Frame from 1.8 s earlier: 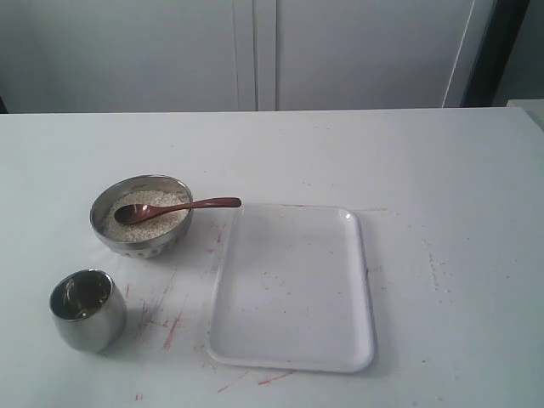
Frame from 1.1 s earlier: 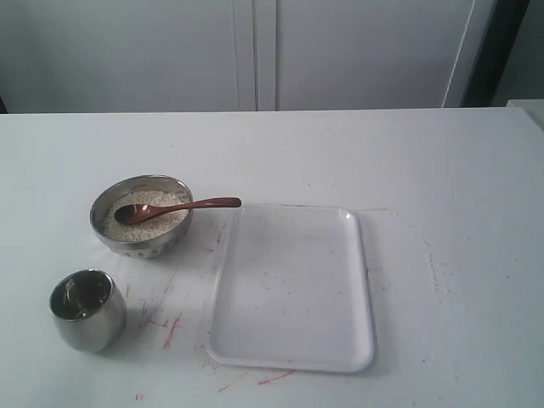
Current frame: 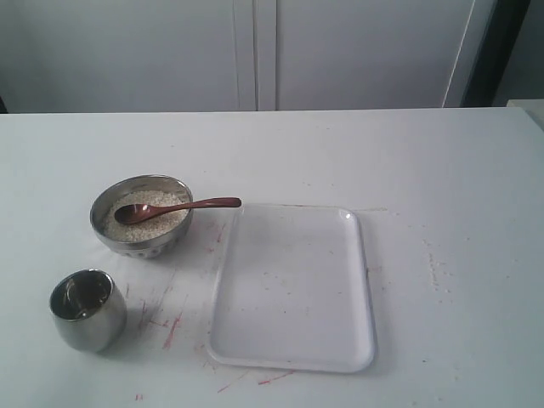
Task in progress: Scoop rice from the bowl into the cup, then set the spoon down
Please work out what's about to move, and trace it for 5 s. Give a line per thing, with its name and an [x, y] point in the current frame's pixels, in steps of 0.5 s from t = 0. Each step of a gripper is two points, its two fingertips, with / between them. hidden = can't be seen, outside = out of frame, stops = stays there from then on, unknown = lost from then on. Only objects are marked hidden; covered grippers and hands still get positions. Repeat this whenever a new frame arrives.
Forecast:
robot's right gripper: outside outside outside outside outside [246, 139]/[246, 139] [191, 159]/[191, 159] [209, 211]/[218, 181] [226, 227]/[232, 185] [219, 231]/[223, 190] [209, 224]/[215, 185]

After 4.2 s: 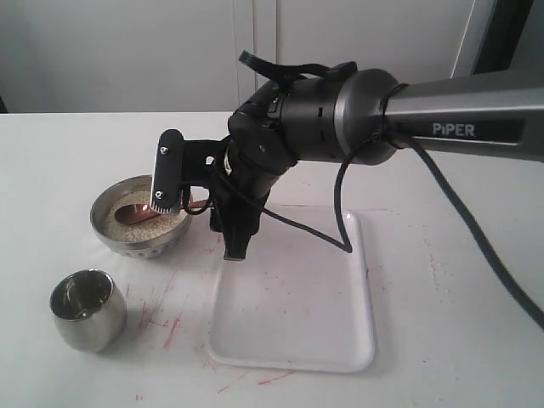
robot's right gripper: [225, 227]/[229, 185] [210, 224]/[214, 183] [208, 215]/[215, 177] [215, 229]/[222, 193] [210, 231]/[217, 196] [212, 230]/[218, 195] [209, 220]/[215, 185] [212, 217]/[217, 192] [209, 215]/[214, 189] [203, 211]/[209, 186] [203, 218]/[209, 192]

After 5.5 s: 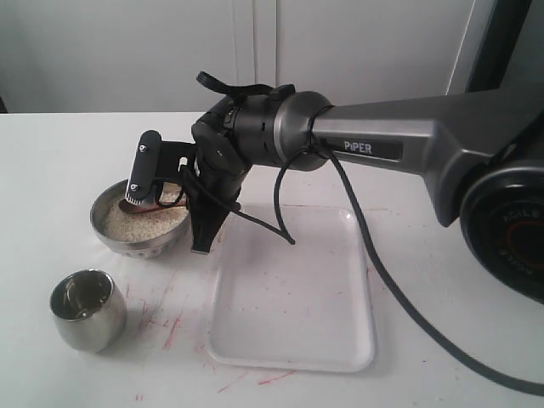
brown wooden spoon: [178, 205] [180, 202] [186, 193] hidden hidden hidden hidden hidden hidden hidden hidden
robot's right gripper: [205, 211]/[207, 199] [209, 210]/[211, 198] [198, 198]/[195, 186] [226, 158]/[222, 145] [215, 156]/[209, 144] [220, 187]/[215, 175] [213, 199]/[209, 187] [205, 211]/[203, 198] [197, 222]/[197, 209] [203, 224]/[205, 211] [197, 194]/[200, 181]

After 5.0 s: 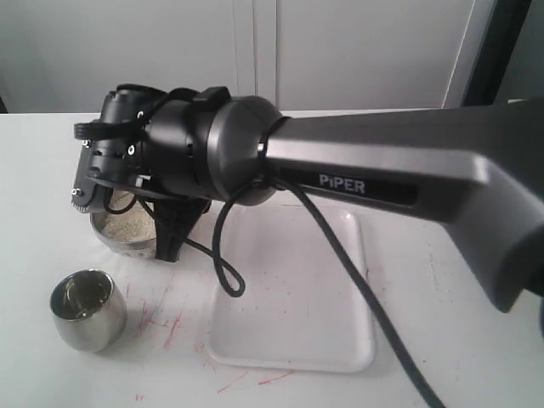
brown wooden spoon: hidden [144, 224] [126, 272] hidden hidden hidden [141, 241] [136, 237] [134, 231] [132, 236] [131, 247]
robot's right gripper: [197, 194]/[200, 181] [170, 232]/[173, 215] [173, 258]/[173, 240] [178, 236]/[174, 219] [185, 245]/[180, 230] [178, 229]/[171, 215] [173, 227]/[165, 213] [164, 220]/[154, 206] [162, 211]/[152, 197] [159, 214]/[148, 200] [161, 227]/[151, 215]

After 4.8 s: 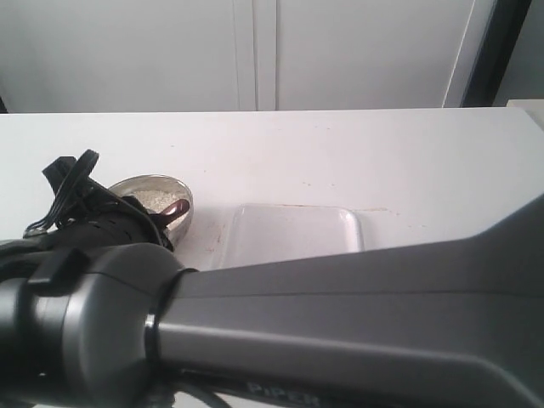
brown wooden spoon: [132, 248] [130, 246] [130, 240] [132, 235] [137, 237] [137, 244] [135, 247] [136, 243] [135, 243] [132, 243] [132, 241]
robot's right gripper: [161, 230]/[151, 218] [156, 227]/[146, 214] [146, 231]/[136, 218] [158, 221]/[148, 207] [174, 224]/[165, 211] [159, 220]/[149, 207] [164, 230]/[154, 218] [167, 222]/[156, 209] [162, 220]/[151, 207] [158, 229]/[147, 216] [159, 215]/[147, 202]

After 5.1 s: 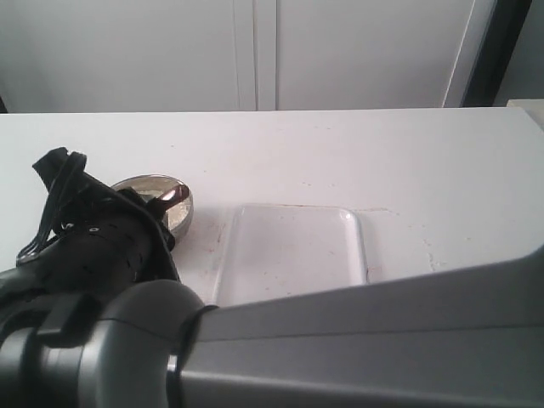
brown wooden spoon: [133, 240] hidden [251, 49] [289, 74] [290, 122] [286, 181] [281, 214] [277, 247] [282, 271] [281, 270] [283, 280]
robot's right gripper: [159, 215]/[148, 202] [190, 148]/[196, 132] [246, 90]/[260, 79] [311, 90]/[327, 82] [296, 158]/[310, 155] [289, 214]/[304, 213] [277, 257]/[290, 258] [273, 271]/[286, 273] [276, 292]/[290, 295] [275, 291]/[288, 293] [278, 301]/[291, 303]

